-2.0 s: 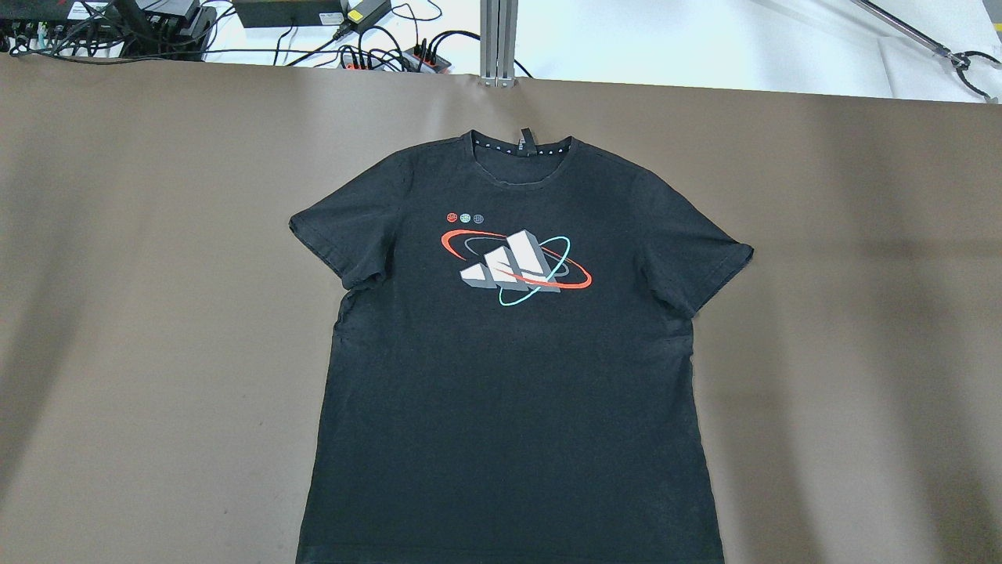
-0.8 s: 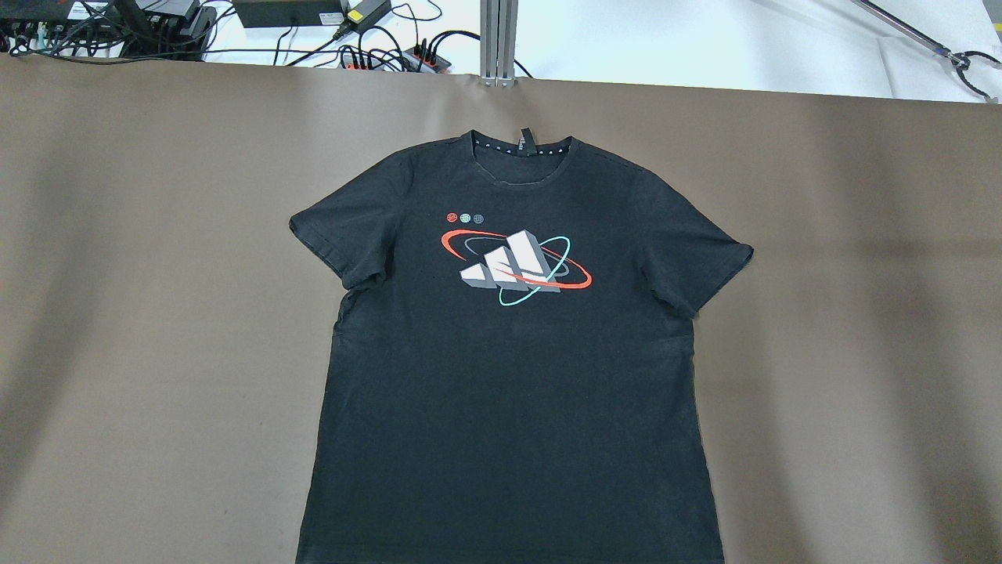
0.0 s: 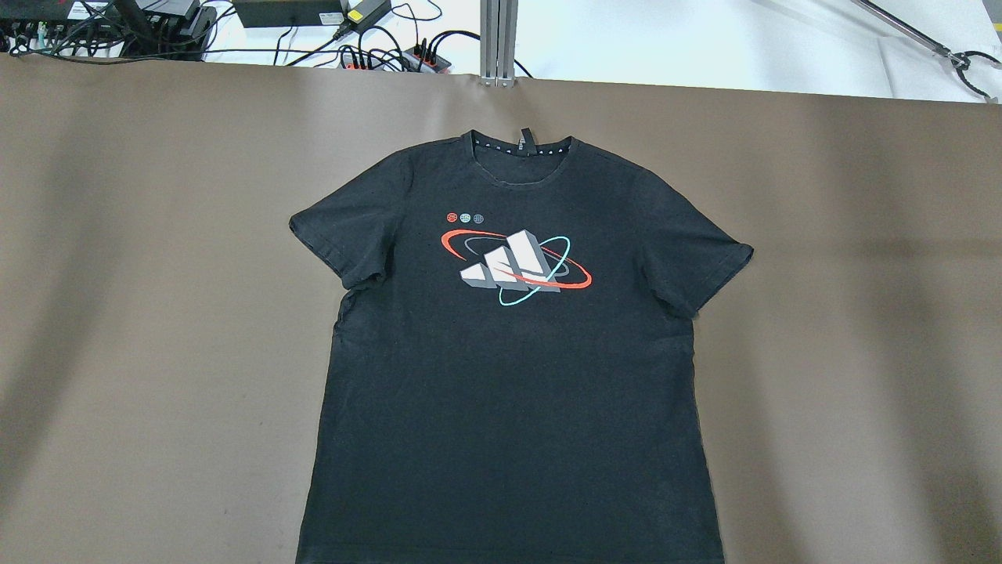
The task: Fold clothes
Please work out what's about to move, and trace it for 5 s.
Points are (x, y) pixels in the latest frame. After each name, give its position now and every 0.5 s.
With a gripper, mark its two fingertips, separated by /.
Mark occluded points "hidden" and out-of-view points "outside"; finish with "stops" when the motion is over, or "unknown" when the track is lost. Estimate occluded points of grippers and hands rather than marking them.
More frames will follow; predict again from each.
robot's left gripper: outside outside outside (189, 97)/(238, 124) (269, 143)/(314, 160) (272, 184)/(314, 195) (291, 212)/(327, 222) (307, 219)/(317, 222) (317, 216)/(318, 216) stops
robot's right gripper: outside outside outside (900, 203)/(962, 188) (773, 240)/(825, 228) (745, 247)/(795, 237) (744, 247)/(794, 237) (744, 247)/(794, 237) (753, 251)/(800, 243) (744, 252)/(786, 249) (726, 251)/(758, 248)

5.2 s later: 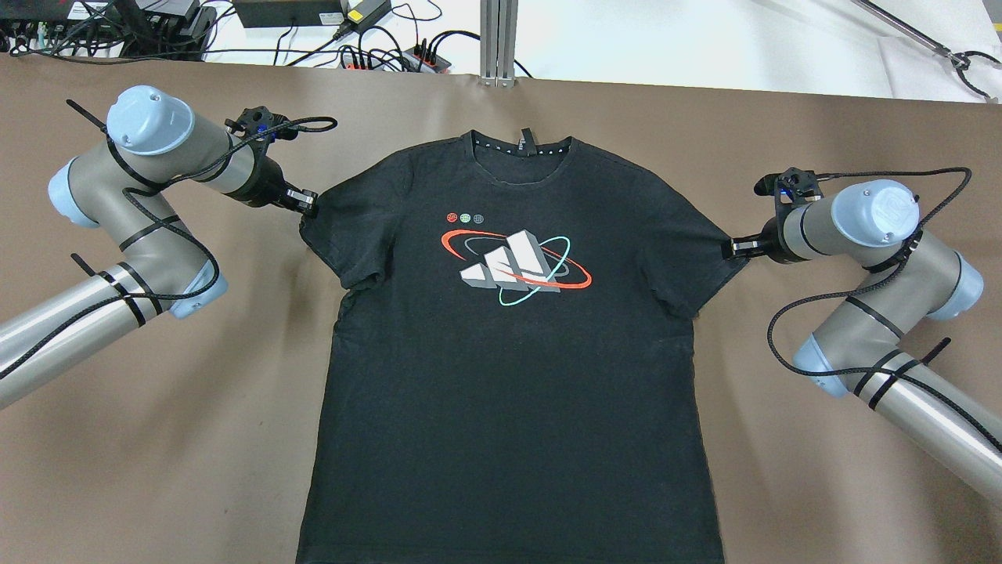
black printed T-shirt: (514, 343) (513, 343) (512, 347) (508, 350) (507, 352) (510, 356) (513, 361) stops
robot's left gripper: (315, 215)/(316, 215) (312, 213)/(313, 214) (321, 195)/(321, 195) (328, 190)/(329, 190) (331, 188)/(331, 188) (394, 164)/(395, 164) (477, 201)/(478, 201) (504, 193)/(520, 191) (449, 234)/(503, 224) (415, 362)/(468, 345) (358, 478)/(412, 459)
robot's right gripper: (727, 253)/(756, 249) (736, 247)/(737, 247) (692, 217)/(692, 217) (579, 205)/(580, 206) (548, 217)/(553, 218) (554, 210)/(605, 214) (571, 213)/(623, 215) (573, 214)/(624, 216) (603, 274)/(654, 286) (630, 373)/(678, 397) (672, 457)/(714, 483)

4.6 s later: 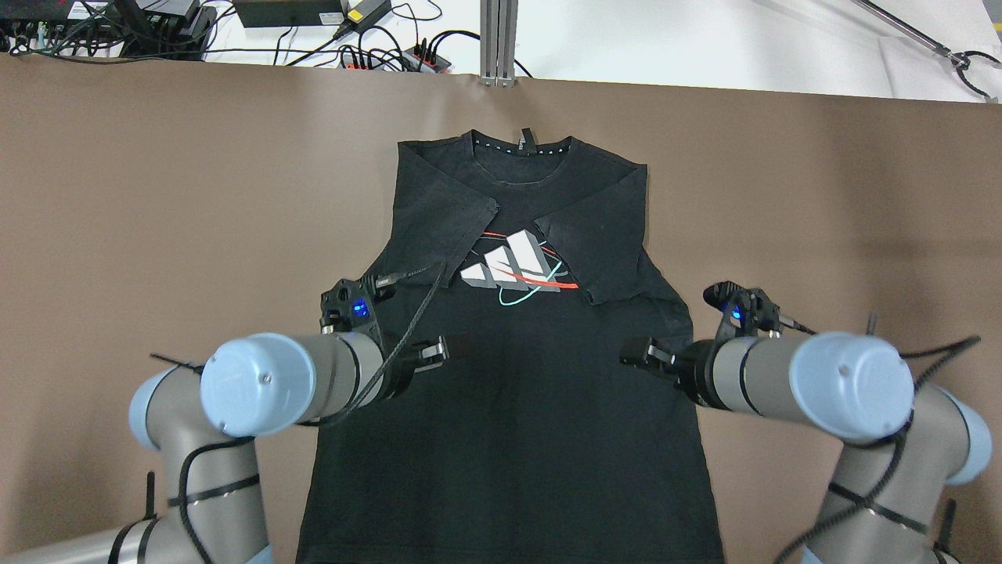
robot's left gripper: (404, 395)/(457, 377) (341, 499)/(395, 482) (297, 535)/(351, 521) (293, 548)/(346, 536) (310, 551)/(336, 546) (326, 557)/(328, 557) (328, 560)/(330, 560) (328, 560)/(330, 560) (330, 558)/(331, 557) (336, 517)/(338, 517) (361, 394)/(363, 394)
robot's right gripper: (640, 401)/(686, 426) (677, 463)/(718, 489) (680, 467)/(722, 492) (680, 466)/(722, 492) (681, 466)/(723, 492) (697, 480)/(739, 504) (703, 521)/(745, 542) (699, 543)/(732, 559) (708, 551)/(715, 555) (698, 518)/(700, 519) (684, 415)/(685, 415)

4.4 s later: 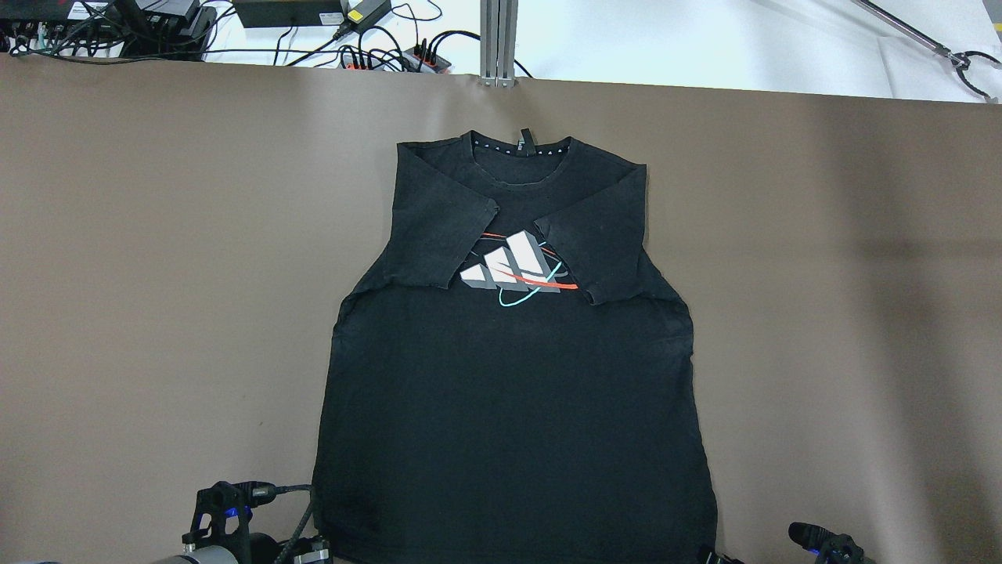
black printed T-shirt: (515, 365) (517, 362) (519, 360) (521, 357) (517, 413) (513, 384) (499, 356) (495, 335) (492, 316) stops
robot's left gripper: (336, 533)/(337, 533) (356, 422)/(358, 422) (356, 331)/(358, 331) (319, 449)/(321, 449) (308, 519)/(311, 519) (352, 327)/(354, 326) (346, 242)/(348, 241) (346, 196)/(348, 195) (371, 171)/(372, 171) (350, 160)/(377, 158) (308, 190)/(358, 187)
robot's right gripper: (700, 533)/(701, 533) (689, 439)/(690, 439) (682, 373)/(683, 374) outside outside (734, 410)/(736, 411) (720, 339)/(721, 339) (704, 295)/(705, 295) (699, 289)/(701, 289) (677, 266)/(719, 271) (673, 267)/(727, 272)

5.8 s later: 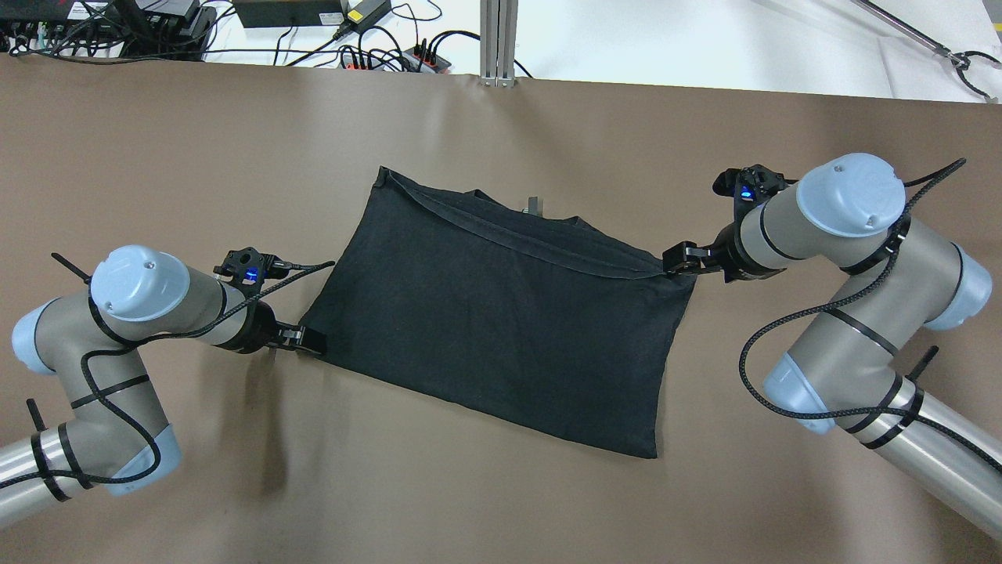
black printed T-shirt: (493, 316) (495, 316) (496, 316) (506, 291) (510, 275) (521, 265) (517, 259) (515, 257) (516, 257) (517, 258) (516, 268)
robot's left gripper: (278, 341)/(325, 347) (296, 348)/(324, 351) (318, 344)/(320, 345) (321, 283)/(323, 283) (363, 188)/(366, 188) (413, 146)/(415, 146) (373, 121)/(382, 122) (287, 106)/(332, 113) (280, 111)/(327, 119) (278, 114)/(325, 122) (275, 117)/(322, 125)
robot's right gripper: (671, 270)/(724, 274) (670, 270)/(723, 274) (670, 270)/(723, 274) (669, 272)/(722, 276) (666, 278)/(719, 281) (660, 285)/(712, 288) (649, 284)/(702, 287) (625, 262)/(672, 272) (621, 259)/(659, 269) (627, 265)/(632, 267) (620, 283)/(622, 284)

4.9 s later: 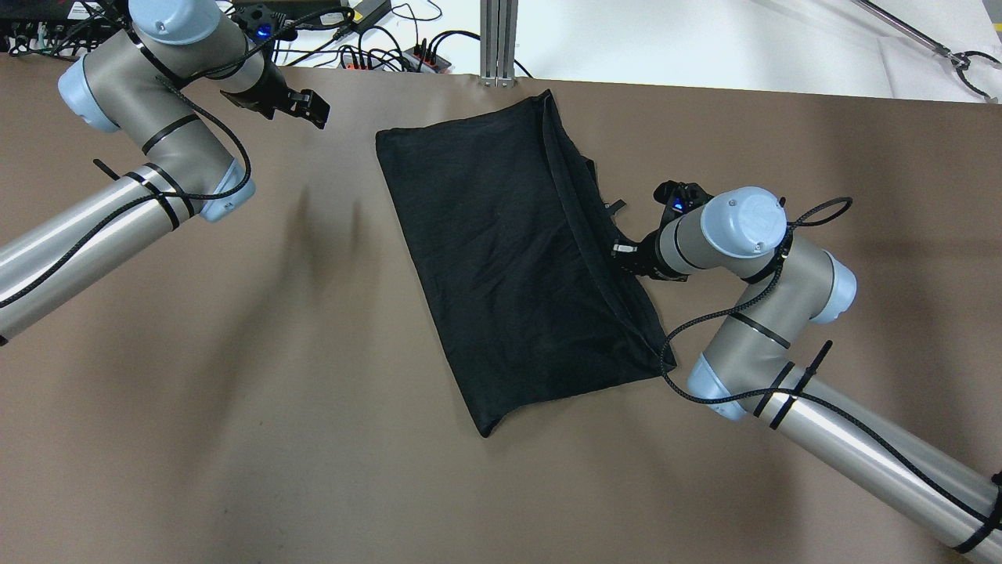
black printed T-shirt: (517, 260) (514, 288) (516, 293) (518, 297) (518, 298) (518, 298) (518, 298) (518, 298) (518, 298) (520, 299) (526, 307)
robot's right gripper: (625, 269)/(627, 270) (613, 324)/(615, 325) (616, 338)/(618, 338) (617, 333)/(628, 336) (589, 321)/(642, 327) (574, 390)/(629, 387) (598, 404)/(626, 398) (599, 404)/(621, 400) (596, 412)/(615, 408) (606, 407)/(607, 406) (627, 411)/(627, 411)

